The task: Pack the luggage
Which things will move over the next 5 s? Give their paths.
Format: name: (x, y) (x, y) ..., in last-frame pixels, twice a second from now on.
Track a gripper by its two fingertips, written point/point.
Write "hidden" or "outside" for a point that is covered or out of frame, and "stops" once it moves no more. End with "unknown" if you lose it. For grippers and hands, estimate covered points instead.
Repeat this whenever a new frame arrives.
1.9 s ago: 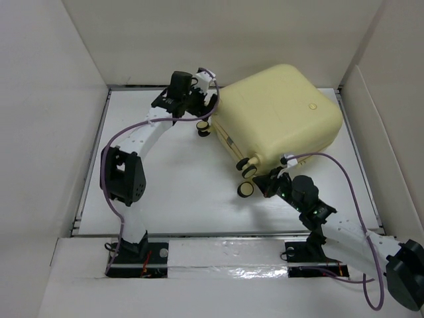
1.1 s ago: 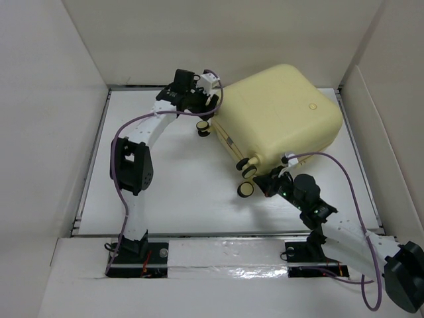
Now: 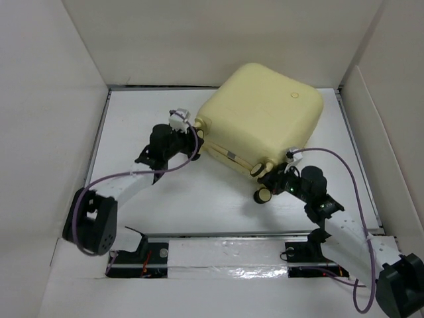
pale yellow wheeled suitcase: (260, 125) (246, 117) (249, 118) (249, 120) (244, 122) (244, 122) (244, 122) (244, 122) (244, 122) (244, 121) (241, 120)
robot's left gripper: (194, 137)/(204, 140) (204, 155)/(215, 156) (228, 166)/(237, 167) (216, 161)/(224, 161) (231, 162)/(231, 163) (200, 152)/(203, 153) (194, 165)/(196, 165) (203, 167)/(204, 167) (206, 168)/(207, 168) (202, 166)/(203, 166) (201, 176)/(205, 177)
robot's right gripper: (259, 176)/(259, 176) (265, 165)/(265, 165) (229, 168)/(229, 168) (204, 163)/(204, 163) (199, 193)/(204, 187) (218, 185)/(220, 184) (218, 180)/(227, 175) (205, 167)/(222, 158) (197, 165)/(214, 158) (198, 162)/(209, 158) (199, 161)/(209, 158)

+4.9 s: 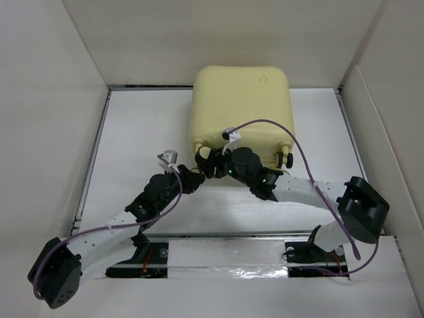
robot's left gripper: (199, 174)/(202, 174) (194, 165)/(201, 165) (196, 157)/(202, 157) (198, 154)/(199, 154) stops
robot's right gripper: (199, 162)/(209, 158) (200, 161)/(209, 158) (201, 159)/(209, 155) (195, 155)/(208, 150) (188, 148)/(207, 143) (188, 146)/(206, 144) (190, 143)/(205, 142) (218, 145)/(218, 145) (205, 152)/(223, 149) (193, 152)/(208, 151) (189, 138)/(201, 140)

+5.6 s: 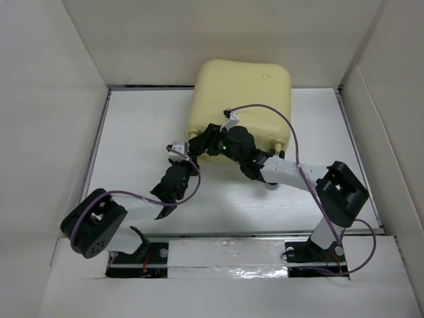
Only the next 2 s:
pale yellow wheeled suitcase: (239, 113) (252, 119) (257, 123) (257, 128) (253, 137)
robot's left gripper: (195, 153)/(196, 153) (209, 162)/(210, 162) (214, 160)/(215, 160) (175, 153)/(196, 147) (156, 145)/(174, 137)
robot's right gripper: (192, 139)/(201, 140) (219, 152)/(228, 150) (246, 162)/(256, 160) (236, 165)/(246, 161) (202, 184)/(218, 169)

